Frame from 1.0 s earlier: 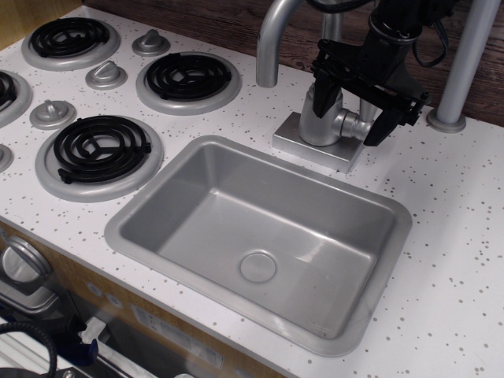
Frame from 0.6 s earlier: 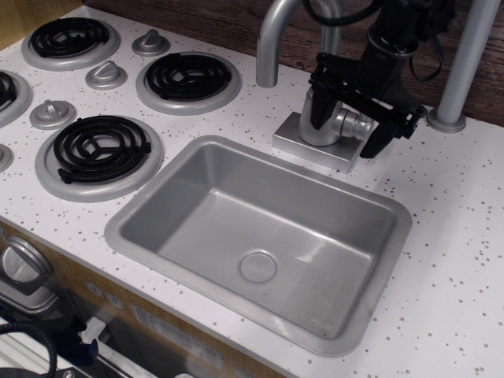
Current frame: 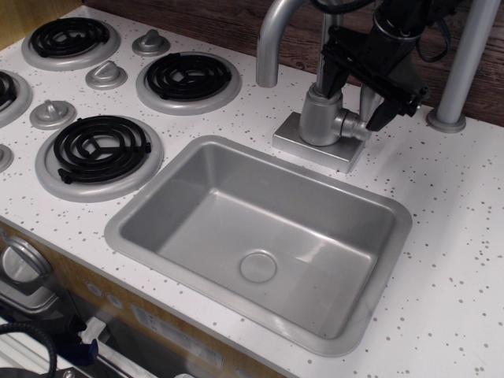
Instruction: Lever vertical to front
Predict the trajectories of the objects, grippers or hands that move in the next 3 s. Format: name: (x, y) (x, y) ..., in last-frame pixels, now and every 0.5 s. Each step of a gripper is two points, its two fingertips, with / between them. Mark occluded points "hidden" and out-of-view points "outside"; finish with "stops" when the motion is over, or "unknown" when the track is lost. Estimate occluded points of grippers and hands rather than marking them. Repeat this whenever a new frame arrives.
silver faucet lever: (368, 106) (368, 106) (369, 108) (362, 117) (354, 137) (351, 146) (351, 146)
black robot gripper: (327, 98)/(372, 130) (345, 84)/(385, 117) (355, 91)/(379, 108) (346, 108)/(371, 124) (333, 149)/(359, 161) (324, 157)/(356, 172) (303, 146)/(356, 171)

